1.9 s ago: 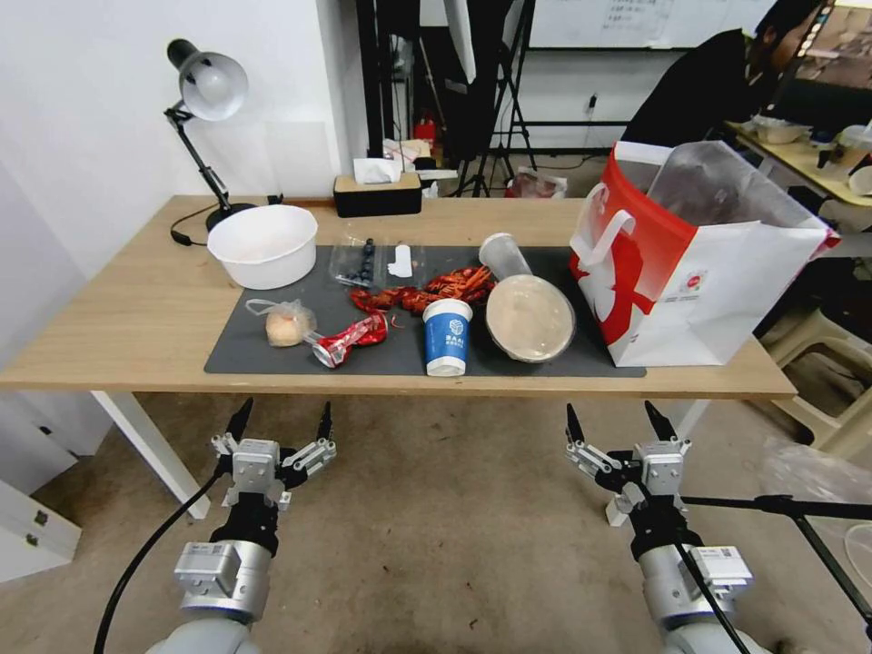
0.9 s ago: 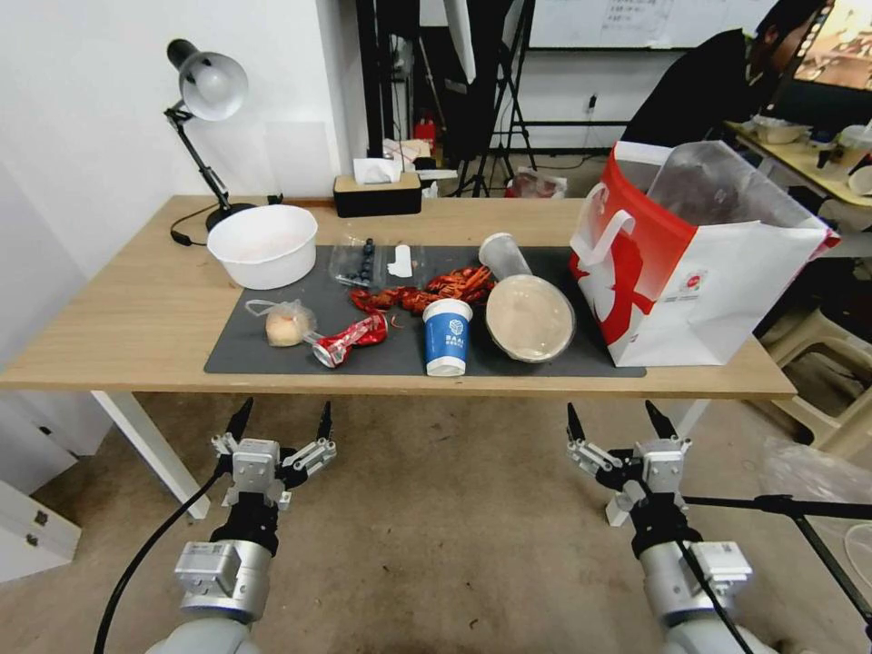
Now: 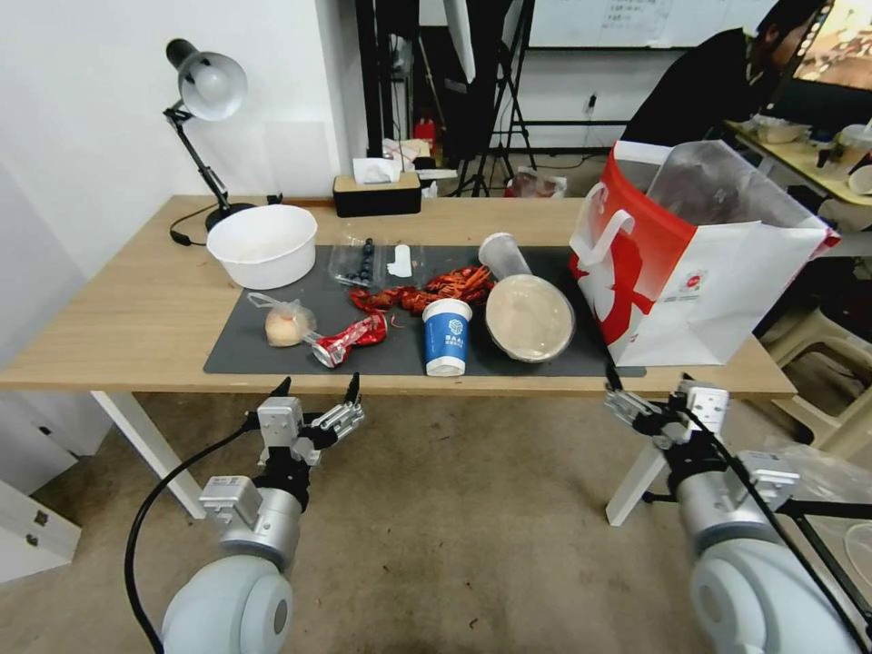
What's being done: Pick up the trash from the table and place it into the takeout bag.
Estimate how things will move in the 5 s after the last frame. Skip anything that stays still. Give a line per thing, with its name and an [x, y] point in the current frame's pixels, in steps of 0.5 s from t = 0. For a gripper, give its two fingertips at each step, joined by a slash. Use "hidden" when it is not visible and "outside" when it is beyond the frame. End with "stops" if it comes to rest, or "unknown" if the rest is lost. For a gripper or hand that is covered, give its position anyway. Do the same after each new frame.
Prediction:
round beige takeout bowl: [530, 319] [530, 319] [530, 319] [534, 310] [555, 266] [575, 222] [672, 130] [751, 127] hidden hidden hidden
robot's right gripper: [679, 372]/[606, 363] [608, 357]/[556, 341] [576, 357]/[537, 330] [562, 348]/[543, 333] [559, 344]/[559, 344] [581, 320]/[580, 320] [764, 146]/[764, 146] [809, 152]/[809, 152] [816, 161]/[776, 150] [696, 240]/[629, 228] [669, 344]/[597, 340]

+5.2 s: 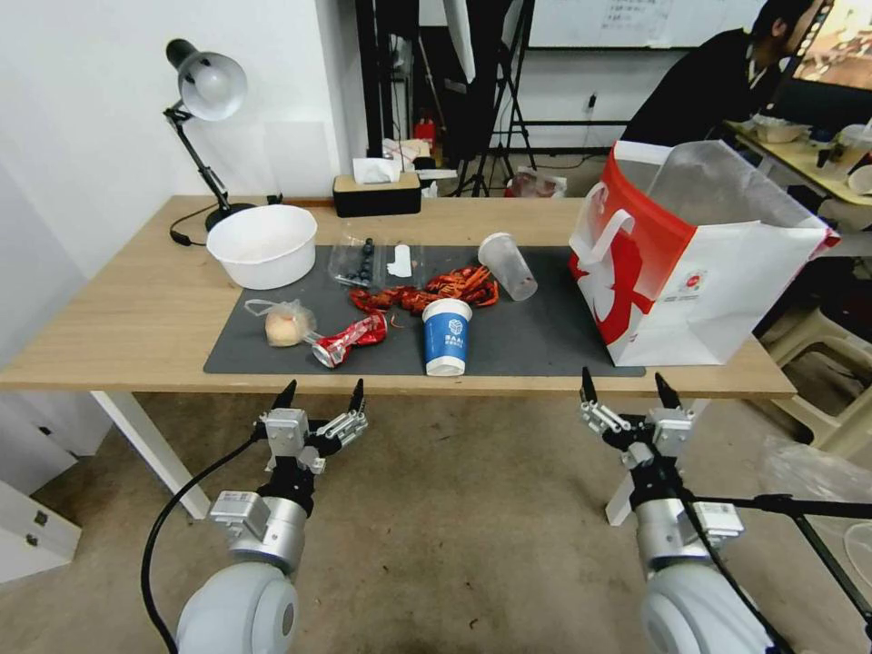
blue paper cup: [447, 337] [447, 337] [447, 337] [447, 337] [449, 336] [460, 315] [484, 263] [640, 174] hidden hidden hidden
robot's left gripper: [298, 383]/[362, 382] [297, 384]/[361, 383] [294, 385]/[358, 383] [287, 390]/[351, 387] stops
robot's right gripper: [655, 376]/[585, 371] [644, 370]/[576, 363] [566, 345]/[506, 342] [502, 338]/[446, 336] [477, 346]/[431, 344] [466, 345]/[451, 344] [490, 272]/[488, 272] [640, 168]/[637, 167] [729, 174]/[723, 171] [754, 183]/[715, 159] [667, 204]/[603, 194]

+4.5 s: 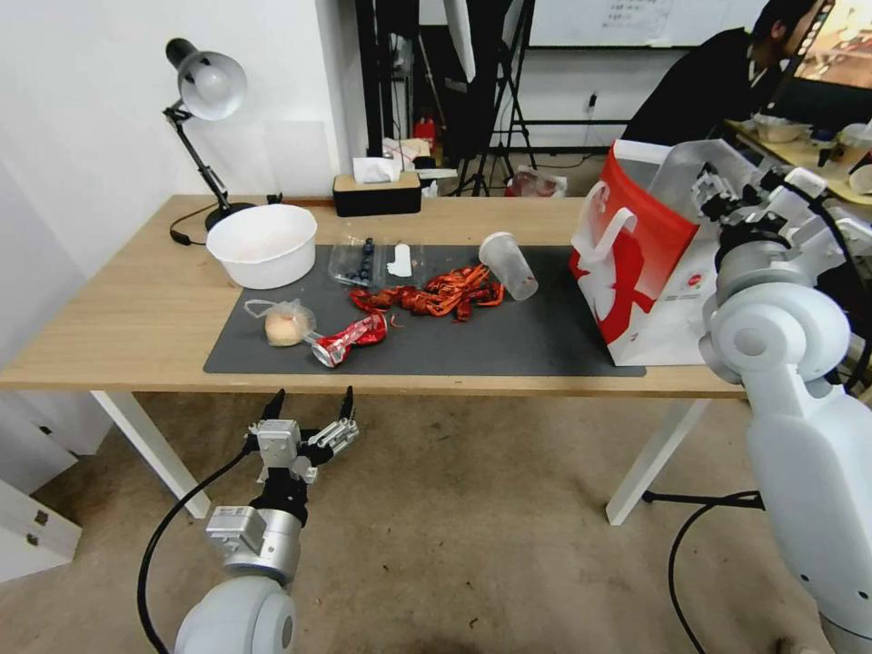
clear plastic cup: [508, 266] [508, 266] [508, 266] [508, 266] [508, 266] [508, 266] [508, 266] [508, 266] [510, 264] [512, 259] [514, 215]
robot's right gripper: [754, 183]/[715, 159] [667, 204]/[603, 194] [650, 336]/[577, 342] [641, 393]/[571, 394] [629, 369]/[561, 366] [594, 301]/[534, 297] [558, 276]/[506, 270] [549, 276]/[501, 268] [542, 280]/[503, 273] [531, 284]/[506, 279] [525, 242]/[499, 237]

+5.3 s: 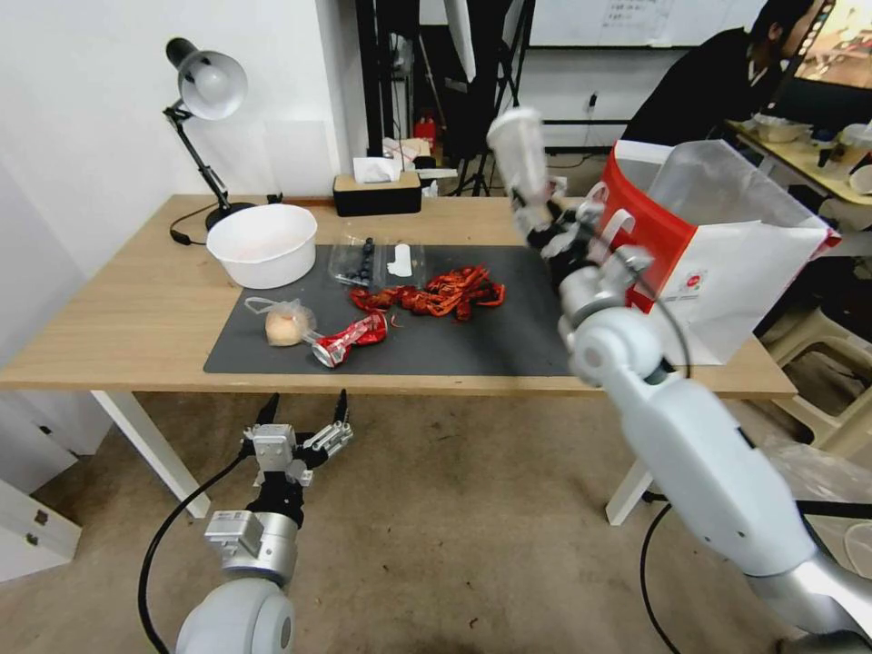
clear plastic cup: [520, 155] [668, 104] hidden hidden hidden hidden hidden hidden hidden hidden hidden
robot's left gripper: [280, 396]/[345, 392] [283, 396]/[347, 392] [283, 396]/[348, 392] [283, 394]/[347, 391] [285, 396]/[349, 393] [288, 395]/[352, 394] [289, 395]/[353, 394] [287, 362]/[350, 370] [304, 333]/[360, 350] [302, 340]/[351, 359] [315, 343]/[355, 359]
robot's right gripper: [545, 192]/[518, 187] [728, 149]/[683, 144] [773, 178]/[703, 166] [673, 165]/[606, 156] [634, 264]/[563, 273] [651, 372]/[583, 371] [644, 396]/[578, 391] [640, 387]/[574, 383] [635, 391]/[570, 388] stops

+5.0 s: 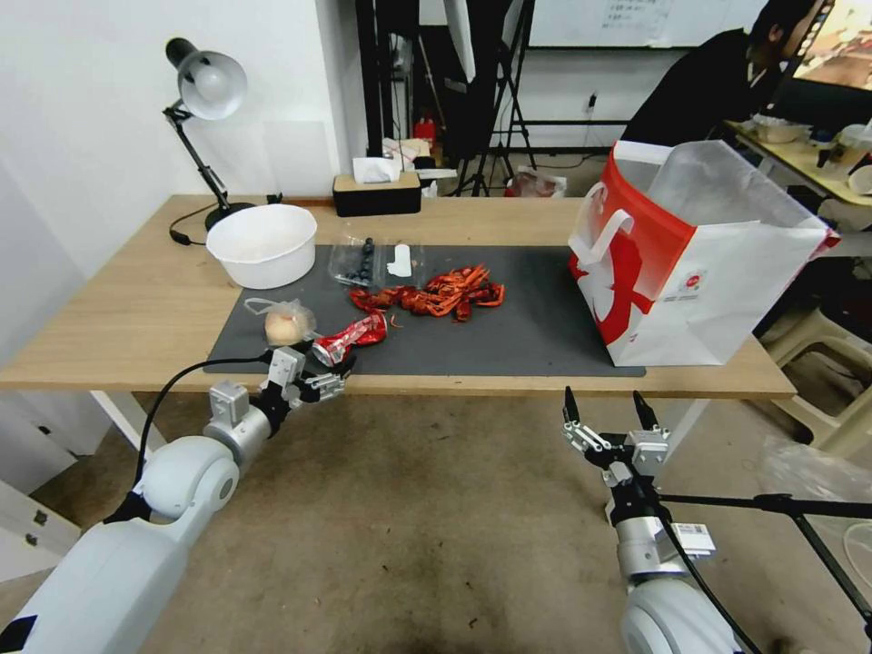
crushed red soda can: [350, 339] [354, 338] [400, 288] [445, 238] [514, 189] [618, 158] [707, 157] hidden hidden hidden hidden
robot's left gripper: [315, 343]/[355, 359] [325, 338]/[354, 353] [368, 290]/[394, 310] [419, 247]/[443, 269] [474, 177]/[500, 201] [589, 147]/[616, 174] [671, 146]/[700, 176] [680, 150]/[719, 192] [593, 118]/[647, 148] [454, 163]/[505, 176] [367, 203]/[417, 211]

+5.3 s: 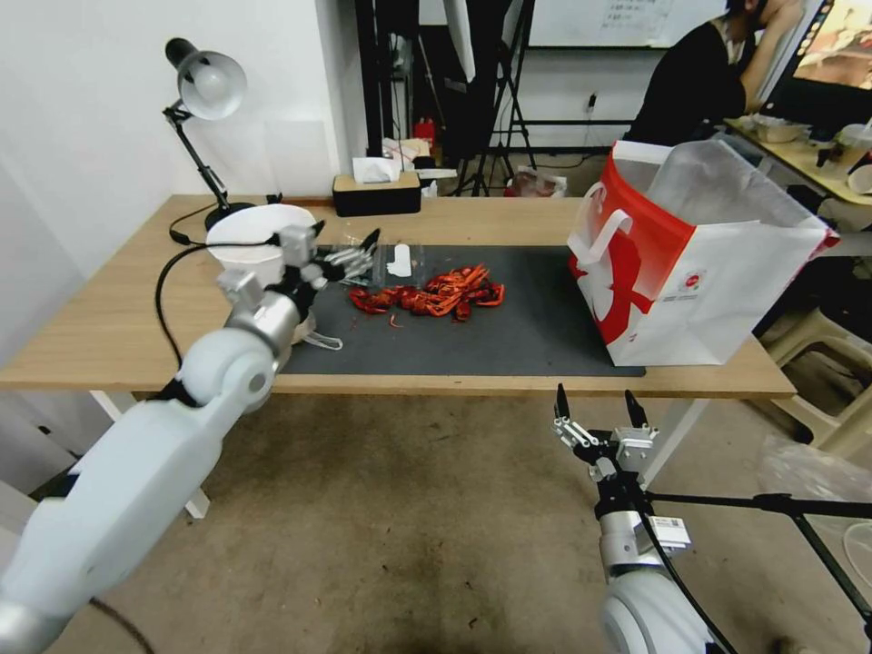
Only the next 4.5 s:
bun in a clear plastic bag: [287, 324] [287, 324] [287, 324] [287, 324] [287, 324] [287, 324] [290, 318] [296, 302] [303, 286] [347, 239]
robot's left gripper: [328, 222]/[380, 230] [283, 288]/[341, 296] [255, 338]/[315, 342] [248, 372]/[308, 374] [254, 351]/[314, 355] [259, 334]/[313, 333] [256, 320]/[307, 318] [274, 322]/[304, 322] [298, 297]/[300, 297] [351, 235]/[353, 235]

